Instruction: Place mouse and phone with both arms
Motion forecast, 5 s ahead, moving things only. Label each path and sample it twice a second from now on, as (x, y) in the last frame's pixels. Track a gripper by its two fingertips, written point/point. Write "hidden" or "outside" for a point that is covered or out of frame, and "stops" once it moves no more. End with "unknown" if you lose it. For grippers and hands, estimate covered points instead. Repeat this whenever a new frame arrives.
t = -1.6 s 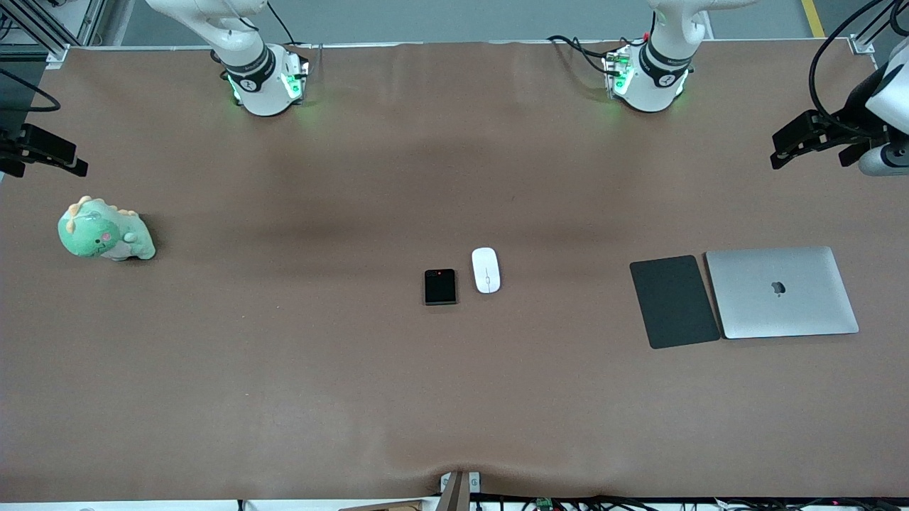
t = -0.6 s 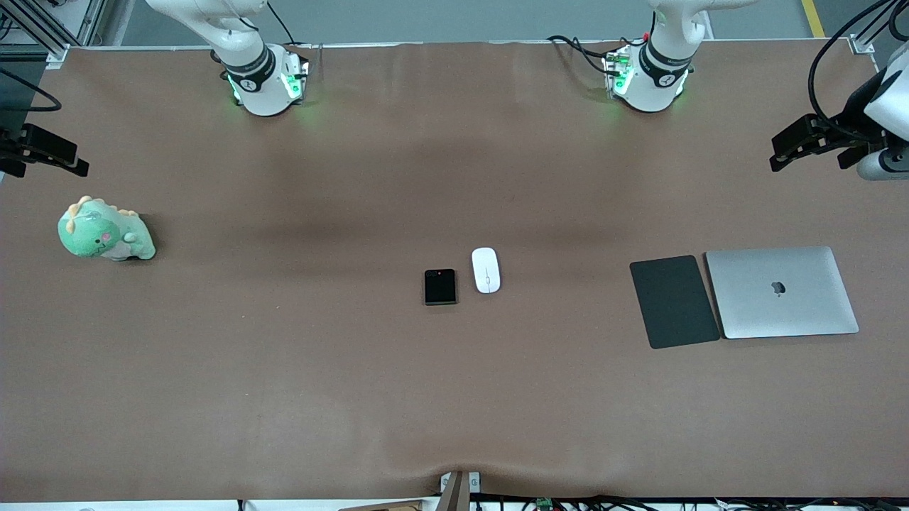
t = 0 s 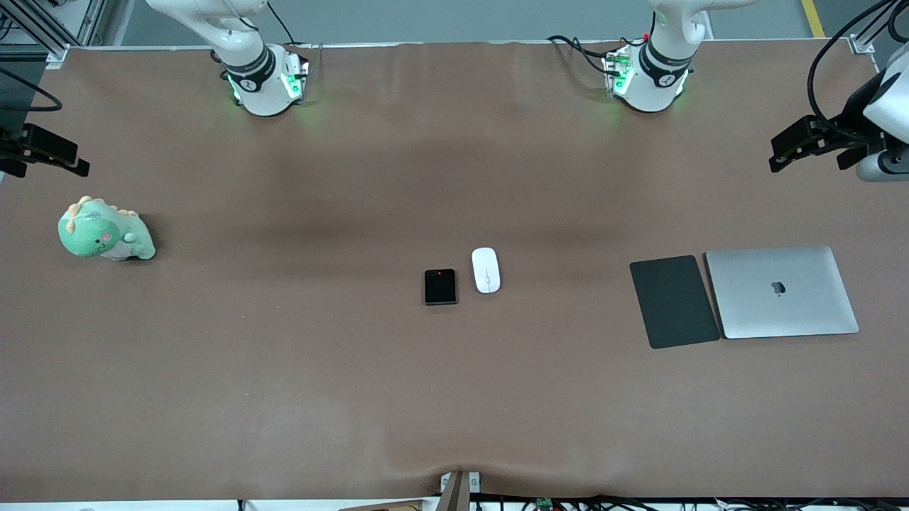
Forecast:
robot's left gripper: (774, 168)/(836, 165) (755, 176)/(816, 174) (688, 215)/(742, 210) (618, 247)/(667, 243) (562, 262)/(607, 256) (516, 269)/(558, 261) (480, 270)/(518, 264) (468, 271)/(504, 266) (466, 273)/(501, 267) stops
robot's right gripper: (29, 172)/(87, 171) (29, 172)/(86, 171) (30, 172)/(88, 171) (34, 174)/(92, 172) (50, 197)/(106, 195) (64, 210)/(118, 208) (123, 245)/(169, 243) (148, 256)/(186, 257) (166, 268)/(202, 270) (190, 273)/(224, 276) (201, 276)/(235, 279)

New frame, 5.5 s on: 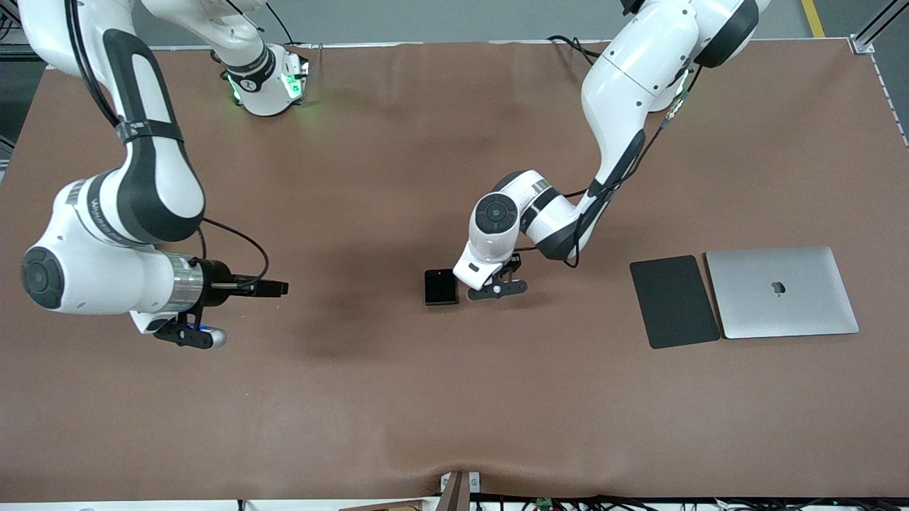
robot's left gripper: (474, 278)/(497, 275) (475, 284)/(498, 280) (509, 301)/(536, 297) (586, 308)/(615, 305) (649, 307)/(676, 304) (664, 311)/(688, 307) (666, 313)/(690, 309) (672, 312)/(696, 308) (667, 309)/(691, 305) stops
robot's right gripper: (249, 282)/(286, 288) (252, 283)/(289, 289) (253, 283)/(290, 289) (301, 291)/(339, 298) (363, 296)/(403, 301) (382, 291)/(422, 295) (407, 290)/(446, 293) (420, 299)/(458, 300) (421, 300)/(459, 299) (422, 297)/(459, 296) (428, 296)/(458, 297)

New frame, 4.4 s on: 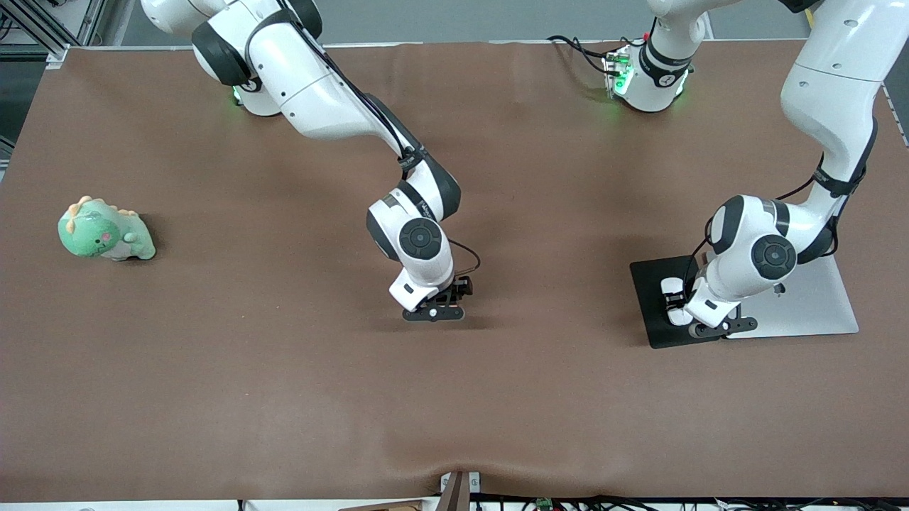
small black phone: (440, 287) (441, 289) (418, 299) (351, 313) (267, 304) (211, 288) (195, 277) (192, 268) (181, 263) stops
robot's left gripper: (666, 308)/(689, 305) (665, 309)/(689, 306) (661, 309)/(692, 305) (666, 315)/(704, 311) (695, 311)/(740, 305) (725, 286)/(778, 277) (746, 246)/(804, 238) (766, 205)/(828, 201) (758, 176)/(821, 173) (757, 167)/(819, 164) (767, 166)/(829, 162)
robot's right gripper: (422, 297)/(459, 296) (427, 295)/(459, 296) (410, 312)/(441, 316) (337, 318)/(370, 329) (243, 310)/(275, 320) (192, 295)/(223, 301) (179, 285)/(208, 288) (179, 275)/(207, 276) (166, 271)/(193, 272) (161, 266)/(187, 269) (156, 267)/(188, 270)

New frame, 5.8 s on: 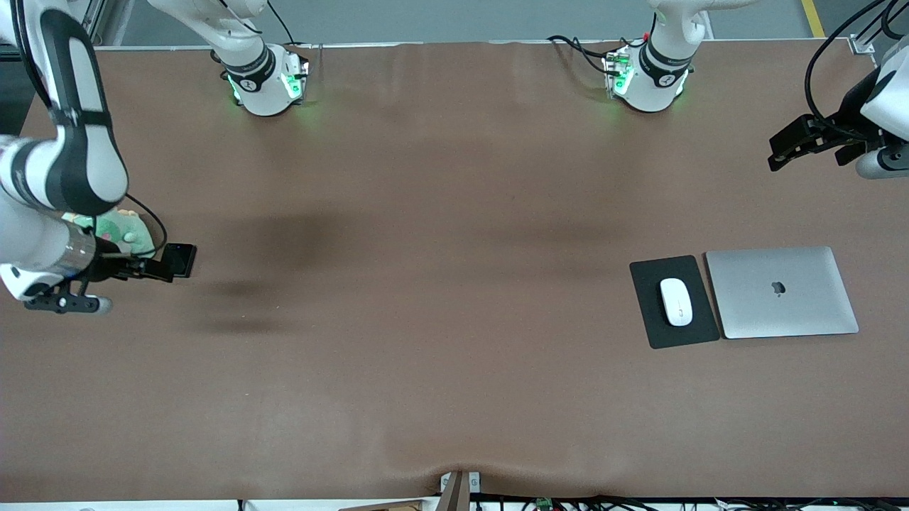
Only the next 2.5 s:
robot's right gripper: (127, 275)/(169, 277) (88, 215)/(138, 214) (55, 181)/(110, 180) (66, 178)/(121, 178) (57, 177)/(114, 178) (57, 177)/(115, 177)

